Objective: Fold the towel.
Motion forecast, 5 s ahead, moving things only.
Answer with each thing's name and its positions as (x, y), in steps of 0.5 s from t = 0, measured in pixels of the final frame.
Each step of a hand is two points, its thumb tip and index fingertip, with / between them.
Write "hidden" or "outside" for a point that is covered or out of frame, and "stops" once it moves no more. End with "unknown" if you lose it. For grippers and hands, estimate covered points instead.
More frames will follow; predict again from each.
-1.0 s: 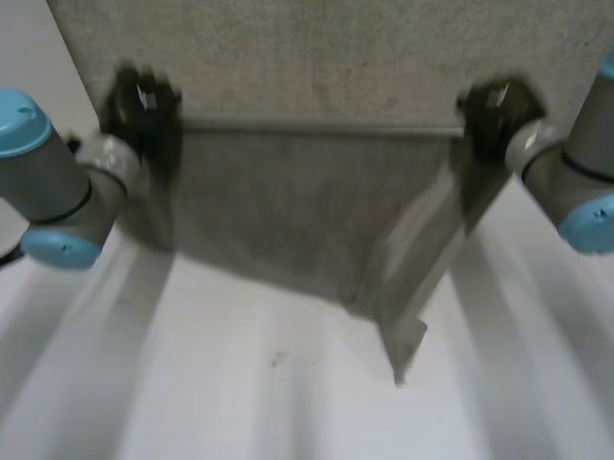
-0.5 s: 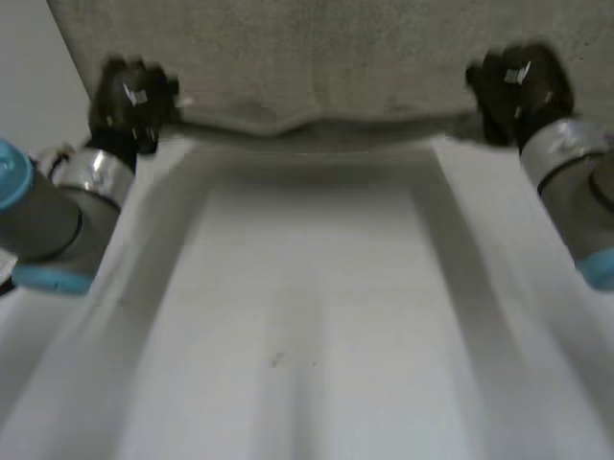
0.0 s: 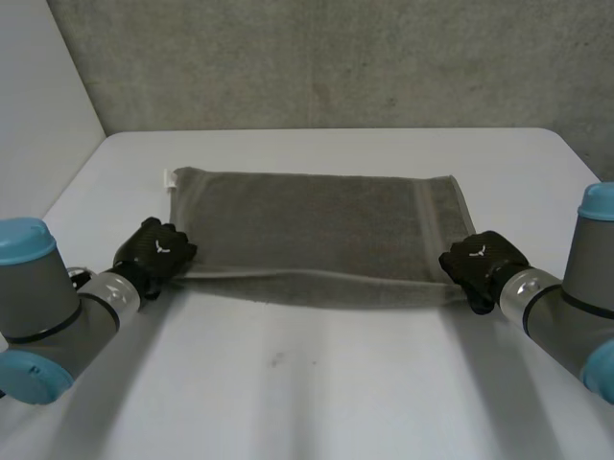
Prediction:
gray towel: (320, 238) (315, 241) (327, 274) (322, 264) (317, 260) (317, 265) (315, 265) (312, 264) (309, 263) (376, 272) (385, 280)
left robot hand: (178, 274)/(194, 250) (158, 282)/(172, 261) (154, 267)/(168, 246) (167, 223)/(178, 202) (173, 209)/(188, 182) (167, 215)/(183, 187) (162, 224)/(179, 187) (158, 236)/(177, 183) (155, 248)/(176, 178) (151, 251)/(173, 171) (152, 250)/(174, 167)
right robot hand: (460, 283)/(442, 260) (471, 287)/(453, 262) (491, 263)/(469, 240) (473, 230)/(456, 211) (467, 220)/(441, 181) (488, 204)/(457, 142) (498, 209)/(474, 149) (501, 239)/(481, 192) (503, 268)/(488, 235) outside (265, 310)/(248, 290)

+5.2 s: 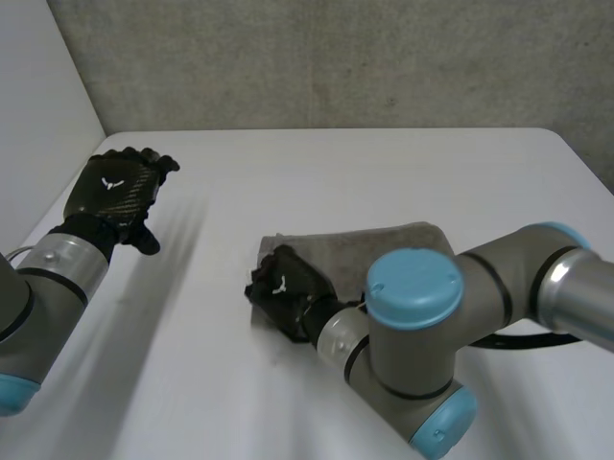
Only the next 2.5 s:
gray towel: (360, 282) (362, 285) (362, 281) (326, 284) (321, 292) (316, 292)
left robot hand: (153, 250)/(177, 168) (254, 261)/(286, 181) (263, 310)/(295, 232) (222, 270)/(242, 179) (256, 277)/(270, 190) (269, 325)/(277, 245)
right robot hand: (265, 310)/(248, 290) (427, 292)/(397, 215) (470, 278)/(452, 242) (327, 281)/(299, 230) (354, 306)/(322, 227) (354, 320)/(331, 250)

